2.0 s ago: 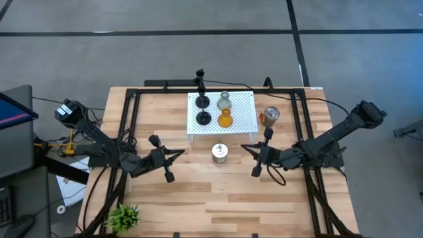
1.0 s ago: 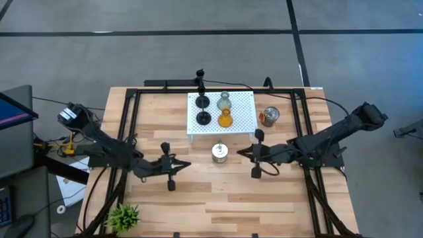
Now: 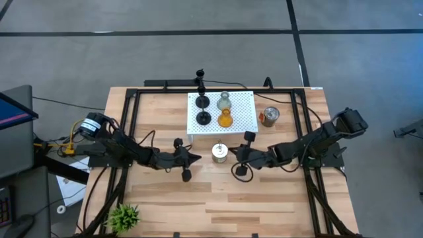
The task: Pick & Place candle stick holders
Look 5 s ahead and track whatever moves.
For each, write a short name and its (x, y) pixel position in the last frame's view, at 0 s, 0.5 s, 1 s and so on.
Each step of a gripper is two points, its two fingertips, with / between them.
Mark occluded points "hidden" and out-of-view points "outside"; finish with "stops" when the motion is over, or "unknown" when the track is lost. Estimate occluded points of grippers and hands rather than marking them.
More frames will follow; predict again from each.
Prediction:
robot's left gripper: (201, 157)/(201, 157) (201, 157)/(201, 157) (202, 154)/(202, 154) (203, 156)/(203, 156) (205, 153)/(205, 153) (201, 148)/(201, 148) (193, 137)/(193, 138) (191, 138)/(191, 138) (192, 154)/(192, 155) (191, 158)/(191, 158) (191, 158)/(191, 158)
robot's right gripper: (228, 149)/(228, 149) (228, 150)/(228, 150) (234, 156)/(234, 156) (236, 157)/(236, 157) (236, 154)/(236, 154) (229, 159)/(229, 159) (228, 159)/(228, 159) (228, 161)/(228, 161) (227, 161)/(227, 159) (227, 159)/(226, 152) (225, 158)/(224, 153)

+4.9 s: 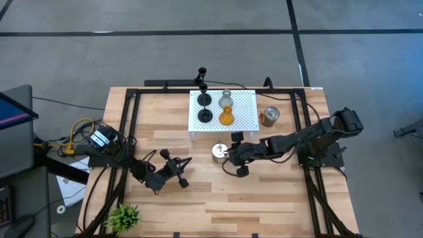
clear glass jar with white candle: (219, 153) (222, 151) (229, 152) (236, 152) (241, 140) (243, 120) (246, 100) stops
robot's right gripper: (225, 158)/(224, 152) (225, 157)/(225, 154) (228, 157)/(228, 157) (237, 158)/(237, 158) (243, 149)/(243, 149) (247, 116)/(247, 116) (246, 103)/(246, 103) (246, 99)/(246, 99) (246, 98)/(246, 98) (241, 100)/(241, 100) (243, 99)/(243, 99)

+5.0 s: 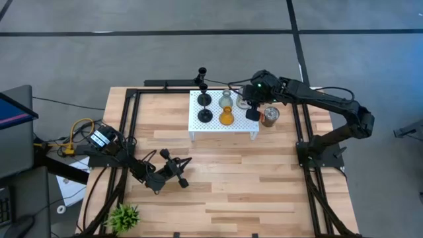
robot's right gripper: (243, 99)/(243, 99) (243, 100)/(243, 98) (245, 100)/(246, 96) (261, 117)/(261, 113) (270, 134)/(270, 130) (270, 143)/(270, 140) (266, 143)/(266, 140) (265, 133)/(266, 130) (267, 127)/(270, 121) stops

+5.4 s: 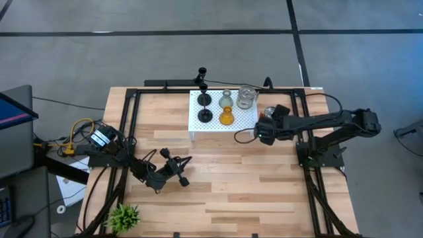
glass candle jar with orange tag: (269, 117) (270, 115) (272, 121) (273, 128) (276, 128) (266, 123) (256, 118) (248, 114) stops
robot's right gripper: (267, 124)/(271, 117) (269, 119)/(271, 115) (269, 124)/(269, 124) (271, 131)/(271, 131) (272, 135)/(272, 135) (261, 132)/(261, 132) (246, 122)/(246, 122) (244, 120)/(244, 120) stops

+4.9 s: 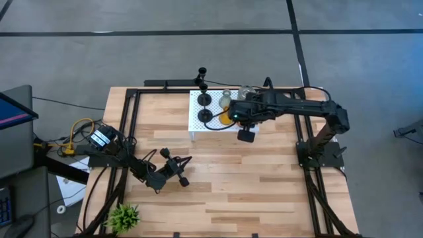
robot's right gripper: (243, 120)/(243, 120) (243, 120)/(243, 120) (244, 117)/(244, 117) (244, 122)/(245, 116) (245, 122)/(246, 118) (256, 127)/(256, 127) (265, 135)/(265, 135) (273, 141)/(273, 141) (285, 132)/(285, 132) (280, 133)/(280, 133) (275, 135)/(275, 135)

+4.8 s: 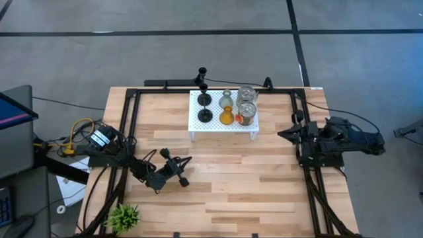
robot's left gripper: (191, 157)/(191, 157) (191, 156)/(191, 157) (191, 156)/(191, 156) (197, 146)/(197, 146) (183, 133)/(183, 133) (177, 124)/(177, 124) (174, 127)/(174, 127) (171, 132)/(171, 132) (172, 142)/(172, 143) stops
robot's right gripper: (278, 134)/(278, 134) (270, 138)/(270, 138) (266, 143)/(266, 143) stops

